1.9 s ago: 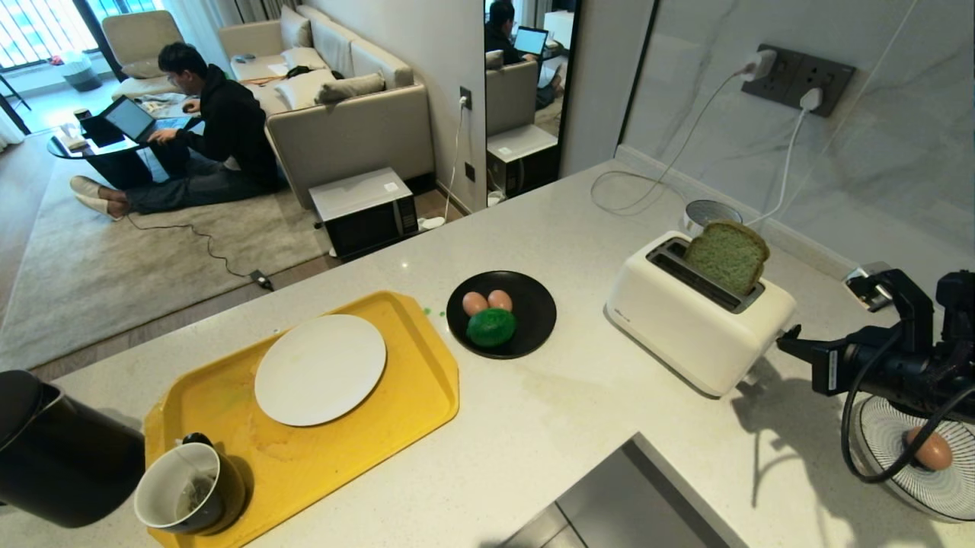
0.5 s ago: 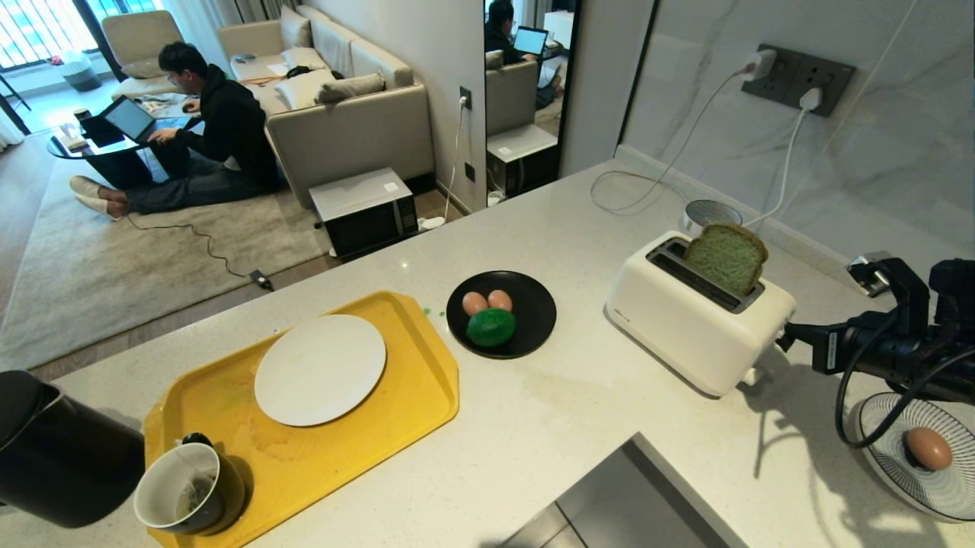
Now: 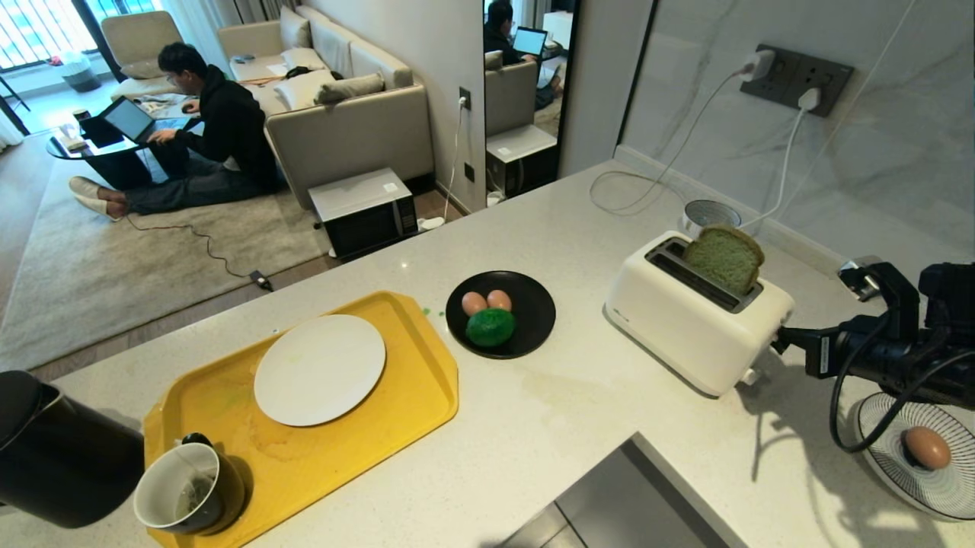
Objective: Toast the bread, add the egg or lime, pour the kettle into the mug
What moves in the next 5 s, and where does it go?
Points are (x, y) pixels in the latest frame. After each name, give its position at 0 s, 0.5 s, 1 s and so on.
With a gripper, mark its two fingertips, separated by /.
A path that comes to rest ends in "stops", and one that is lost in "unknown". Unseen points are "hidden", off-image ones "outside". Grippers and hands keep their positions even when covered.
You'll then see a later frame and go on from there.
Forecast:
black toaster lever: (780, 342) (770, 352) (763, 359) stops
robot's right gripper: (776, 329)/(777, 329) (768, 340)/(769, 340) (763, 346)/(764, 345) stops

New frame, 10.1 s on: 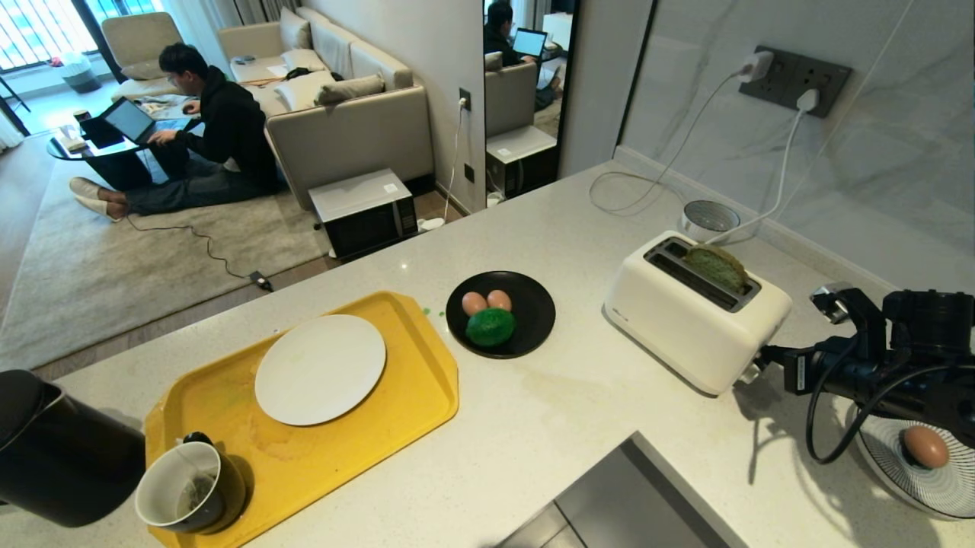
green bread slice: (708, 286) (708, 286) (708, 286) (708, 286) (708, 286) (718, 274) stops
black toaster lever: (762, 361) (762, 361) (762, 361) (762, 361) (763, 361) (779, 344) (787, 339) stops
robot's right gripper: (760, 352)/(761, 352) (760, 352)/(761, 352) (760, 352)/(761, 351) (760, 352)/(761, 352) (762, 351)/(763, 351) (778, 328)/(779, 328) (826, 288)/(827, 288) (897, 273)/(898, 273) outside outside outside

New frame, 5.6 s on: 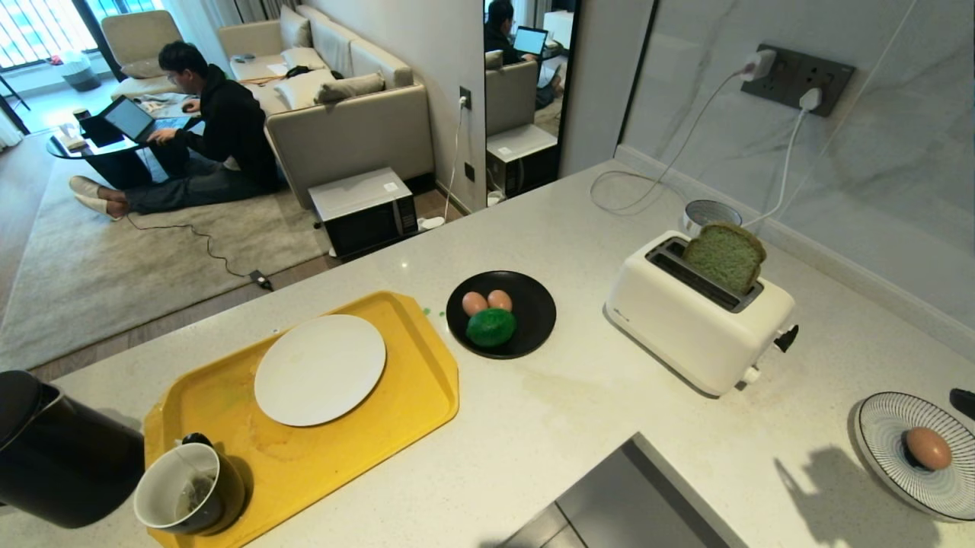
green bread slice: (722, 268) (722, 268) (722, 268) (722, 268) (722, 268) (722, 268) (724, 264) (757, 244) (824, 210) (921, 247) (938, 256)
robot's right gripper: (957, 388)/outside (918, 351)/outside (878, 314)/(964, 301) (788, 255)/(860, 241) (724, 248)/(784, 235) (717, 250)/(761, 241) (738, 246)/(740, 246) (765, 226)/(768, 225) (857, 187)/(860, 186) outside outside

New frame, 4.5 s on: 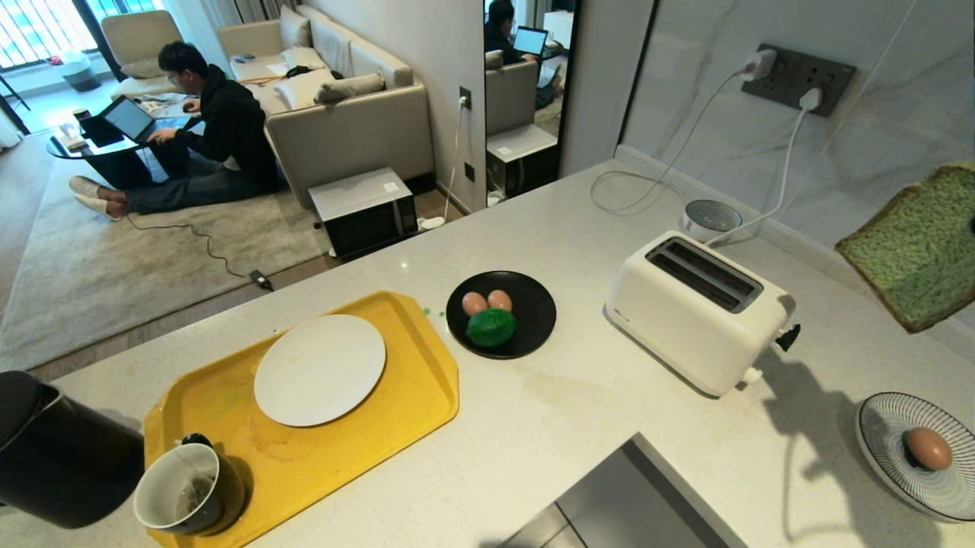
green bread slice: (920, 247) (937, 255) (944, 253) (943, 254) (934, 260) (921, 269) (870, 291) (785, 306) (714, 324) (676, 338) (661, 350)
black toaster lever: (788, 338) (788, 338) (871, 376) hidden hidden hidden hidden hidden hidden hidden hidden
robot's right gripper: outside outside outside outside outside outside (912, 262)/(916, 261) (805, 277)/(808, 276) (721, 303)/(724, 302) (684, 317)/(687, 316) (672, 328)/(674, 328)

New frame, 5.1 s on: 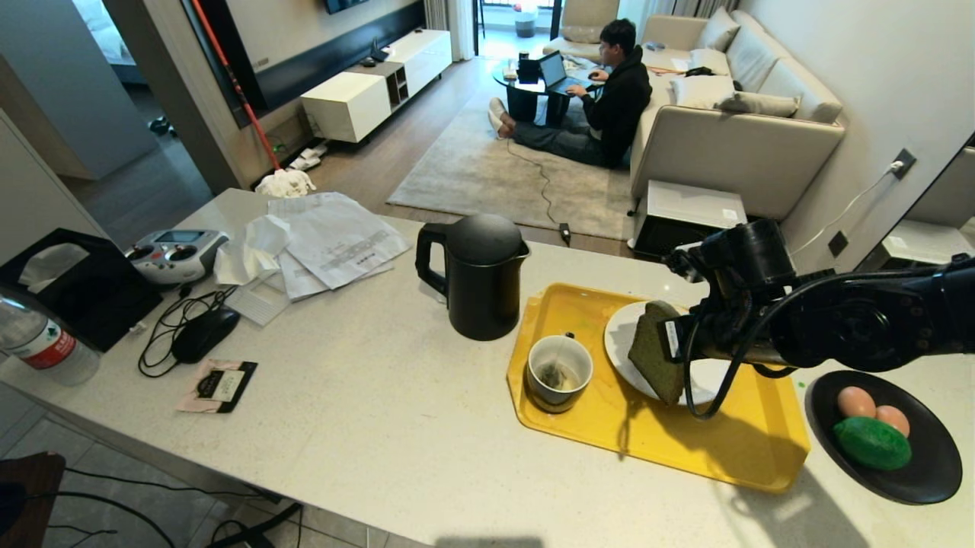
robot's right gripper: (672, 330)/(674, 329) (684, 337)/(686, 337) (694, 339)/(697, 339) (684, 337)/(687, 337) (678, 342)/(688, 340) (662, 336)/(706, 329) (664, 325)/(721, 315) (668, 308)/(732, 297) (697, 286)/(749, 278) (786, 276)/(787, 276) (890, 299)/(892, 299)

